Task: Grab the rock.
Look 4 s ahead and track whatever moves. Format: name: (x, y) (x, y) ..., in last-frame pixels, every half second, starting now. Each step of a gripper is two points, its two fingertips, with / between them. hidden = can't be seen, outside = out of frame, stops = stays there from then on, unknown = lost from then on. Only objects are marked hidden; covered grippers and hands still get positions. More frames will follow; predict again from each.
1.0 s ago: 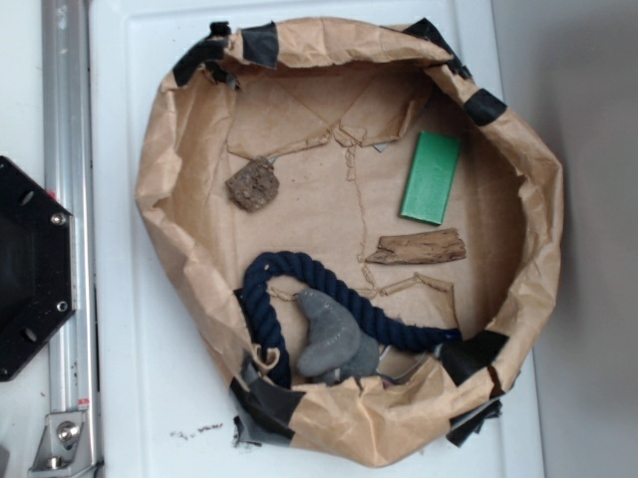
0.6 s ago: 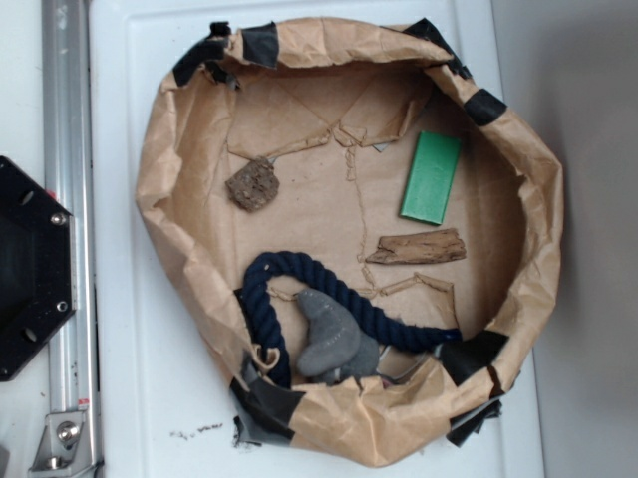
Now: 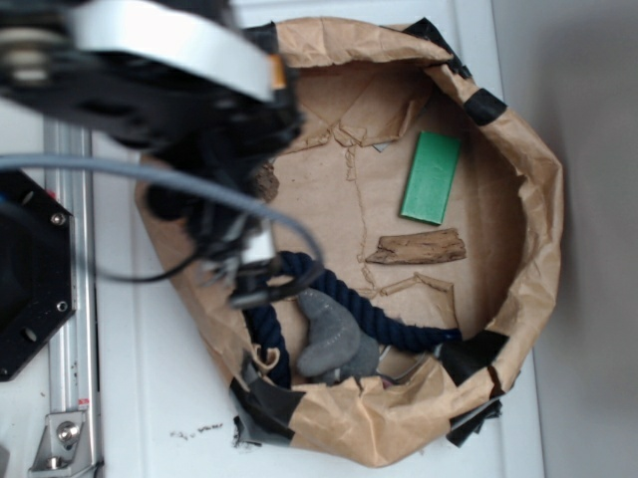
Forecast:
dark blue rope: (329, 307) (327, 306) (317, 289) (323, 293) (324, 295) stops
black robot gripper: (249, 149)/(241, 261) (277, 145)/(269, 258) (257, 131)/(231, 244) (241, 128)/(228, 238) (244, 145)/(233, 225) (253, 162)/(244, 213) (261, 162)/(252, 214) (268, 162)/(261, 214) (297, 149)/(292, 204)

